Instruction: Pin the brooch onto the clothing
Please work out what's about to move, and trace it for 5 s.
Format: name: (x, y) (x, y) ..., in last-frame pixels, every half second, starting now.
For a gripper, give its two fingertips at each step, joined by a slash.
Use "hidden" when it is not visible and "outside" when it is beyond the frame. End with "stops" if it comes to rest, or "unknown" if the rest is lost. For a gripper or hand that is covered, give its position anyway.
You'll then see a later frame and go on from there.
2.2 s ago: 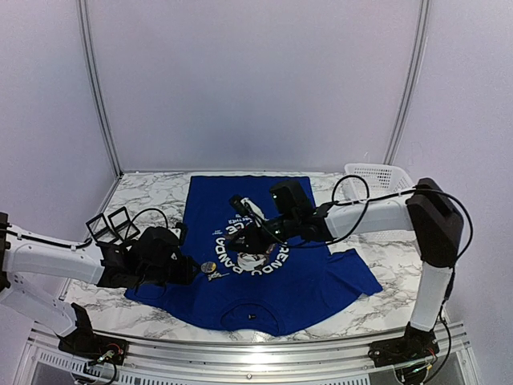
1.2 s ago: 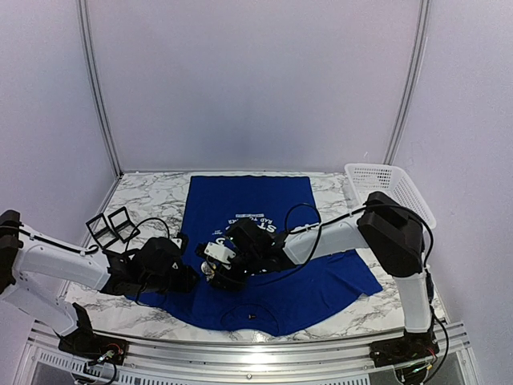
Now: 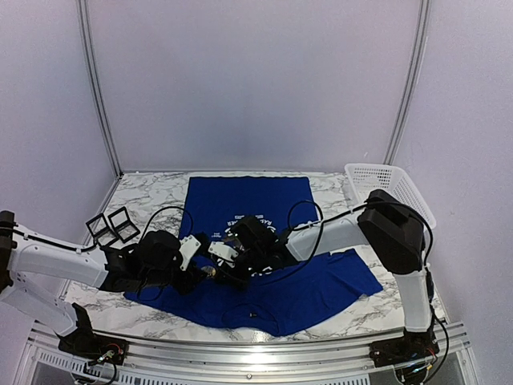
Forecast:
small gold brooch: hidden hidden (216, 273) (218, 272) (219, 272) (219, 274) (218, 262) (226, 260) stops
robot's left gripper: (196, 265)/(206, 275) (206, 270)/(211, 279) (213, 274)/(214, 276) (217, 274)/(217, 274) (218, 275)/(218, 275) (214, 274)/(214, 274) (212, 261)/(212, 261) (223, 257)/(223, 257) stops
robot's right gripper: (216, 281)/(217, 281) (217, 282)/(217, 282) (219, 281)/(219, 281) (222, 280)/(222, 280) (220, 283)/(222, 275) (228, 262)/(230, 249) (237, 239)/(240, 226) (235, 256)/(237, 244) (237, 249)/(239, 239) (229, 251)/(230, 240) (228, 263)/(228, 256)

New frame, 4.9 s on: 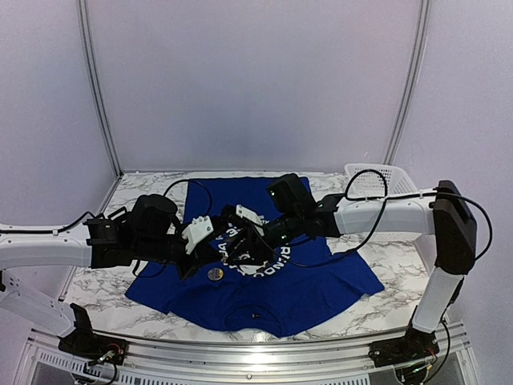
small gold brooch: (227, 261) (225, 259) (225, 257) (228, 245) (271, 223) (299, 238) (308, 243) (303, 239) (300, 246) (298, 257) (302, 254)
round badge: (215, 274) (215, 274) (215, 274) (215, 274) (215, 274) (212, 274) (208, 274) (208, 274) (206, 274) stops
robot's left gripper: (220, 257)/(220, 257) (221, 258)/(221, 258) (222, 256)/(222, 256) (214, 235)/(222, 253) (199, 246)/(212, 255) (159, 271)/(174, 272) (145, 269)/(161, 267) (190, 268)/(202, 276) (233, 304)/(236, 309) (220, 318)/(222, 323) (208, 301)/(214, 310)
robot's right gripper: (228, 263)/(228, 254) (227, 264)/(227, 259) (225, 262)/(225, 262) (231, 251)/(231, 251) (270, 221)/(270, 221) (301, 254)/(301, 254) (310, 250)/(310, 250) (306, 242)/(306, 242) (286, 264)/(286, 264) (289, 268)/(289, 268) (300, 262)/(300, 262)

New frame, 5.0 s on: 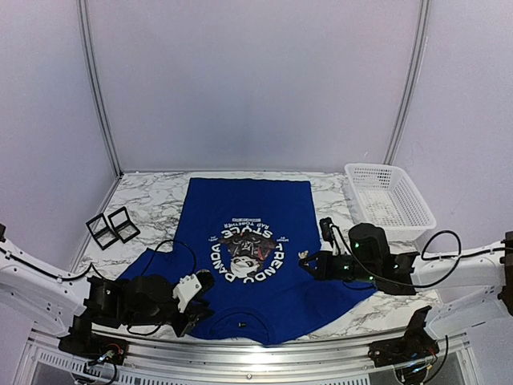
small gold brooch: (303, 255) (294, 232) (290, 225) (287, 226) (286, 228) (284, 229) (286, 248) (289, 251) (290, 250) stops
robot's left gripper: (208, 305)/(214, 313) (240, 264)/(251, 279) (268, 230)/(282, 254) (274, 223)/(281, 233) (281, 230)/(282, 230) (279, 227)/(279, 227) (280, 247)/(280, 247) stops
robot's right gripper: (299, 263)/(299, 263) (292, 241)/(292, 241) (286, 232)/(286, 232) (283, 237)/(283, 237) (281, 238)/(281, 238) (281, 251)/(279, 234) (296, 242)/(296, 229) (290, 253)/(288, 246) (289, 252)/(287, 246) stops

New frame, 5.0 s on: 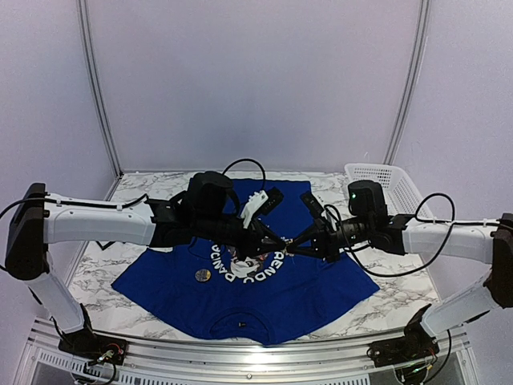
small gold brooch: (288, 247) (286, 256) (287, 258) (289, 257) (291, 256) (293, 252) hidden hidden hidden hidden hidden
robot's left gripper: (284, 247)/(284, 247) (283, 259)/(283, 259) (282, 258)/(282, 258) (282, 265)/(284, 267) (270, 259)/(276, 266) (274, 274)/(279, 287) (285, 282)/(286, 287) (286, 286)/(286, 286) (286, 286)/(286, 286) (284, 283)/(285, 287) (283, 281)/(285, 288)
robot's right gripper: (288, 249)/(288, 249) (285, 264)/(285, 262) (284, 262)/(284, 262) (285, 273)/(285, 273) (289, 269)/(289, 269) (293, 253)/(293, 253) (290, 257)/(290, 257) (289, 266)/(289, 266) (287, 273)/(287, 273) stops

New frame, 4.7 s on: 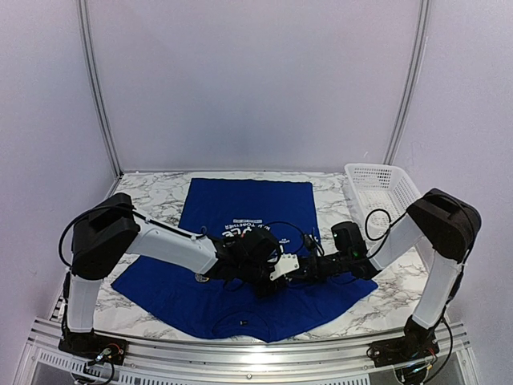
robot's left gripper: (283, 282)/(284, 287) (282, 280)/(284, 288) (284, 287)/(284, 287) (283, 282)/(283, 282) (283, 279)/(284, 283) (284, 277)/(286, 286) (289, 287)/(289, 298) (292, 292)/(291, 304) (291, 290)/(292, 299) (288, 286)/(290, 295) (282, 275)/(289, 291)
robot's right gripper: (287, 275)/(287, 275) (289, 273)/(289, 273) (289, 274)/(289, 274) (288, 275)/(288, 275) (288, 276)/(288, 276) (290, 280)/(290, 280) (292, 286)/(292, 286) (293, 288)/(293, 288) (293, 288)/(293, 288) (294, 291)/(294, 291) (295, 293)/(295, 293)

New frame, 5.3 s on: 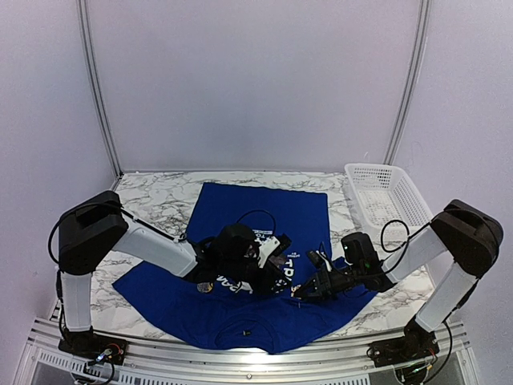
small gold brooch: (295, 291) (296, 294) (296, 297) (296, 297) (296, 298) (296, 301) (297, 302) (297, 301) (294, 300) stops
robot's left gripper: (284, 277)/(290, 285) (287, 289)/(292, 293) (293, 293)/(294, 294) (291, 292)/(294, 294) (293, 293)/(293, 293) (294, 295)/(294, 295) (294, 297)/(294, 297) (294, 297)/(294, 297) (291, 294)/(291, 294) stops
robot's right gripper: (295, 294)/(295, 294) (295, 298)/(295, 298) (294, 300)/(294, 300) (294, 299)/(294, 299) (294, 298)/(294, 298) (295, 300)/(296, 301) (297, 294)/(300, 295) (307, 302)/(312, 297) (304, 312)/(312, 304) (303, 309)/(311, 301) (298, 308)/(306, 300)

